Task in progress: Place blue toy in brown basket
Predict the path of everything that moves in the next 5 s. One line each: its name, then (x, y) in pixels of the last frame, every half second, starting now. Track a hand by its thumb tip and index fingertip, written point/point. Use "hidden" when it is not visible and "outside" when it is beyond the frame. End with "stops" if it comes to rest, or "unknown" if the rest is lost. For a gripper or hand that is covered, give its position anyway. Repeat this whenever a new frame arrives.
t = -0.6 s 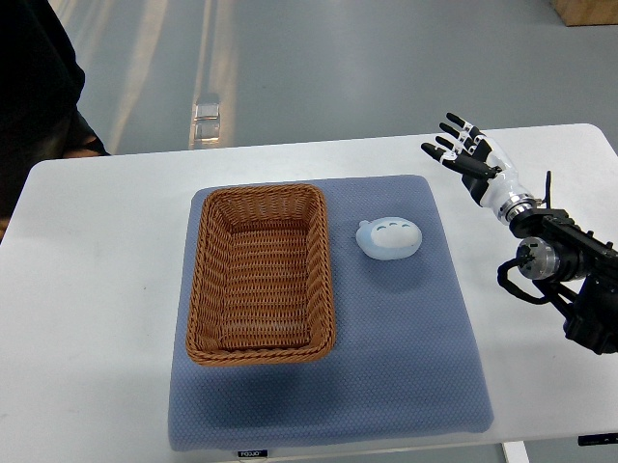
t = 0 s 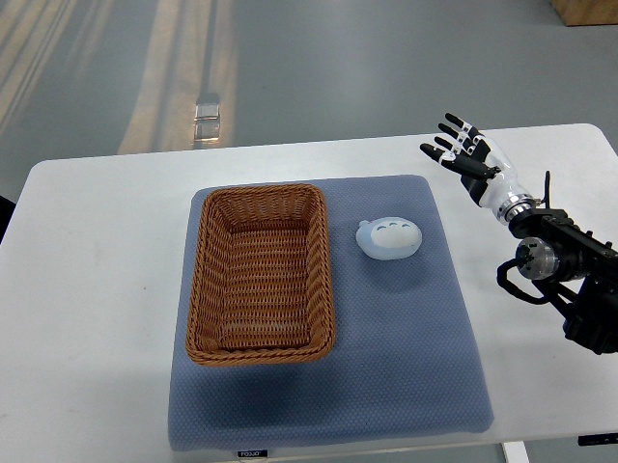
light blue plush toy: (389, 238) (389, 238) (389, 238) (389, 238) (389, 238) (388, 237) (377, 223) (349, 189) (282, 205) (264, 241) (261, 259)
white and black robot hand: (443, 162)/(422, 147) (421, 177)/(406, 146) (400, 192)/(391, 146) (383, 209)/(377, 151) (384, 228)/(370, 179) (385, 248)/(363, 207) (374, 244)/(348, 210) (344, 206)/(322, 176) (280, 225)/(254, 191) (279, 228)/(249, 177) (328, 201)/(302, 152)

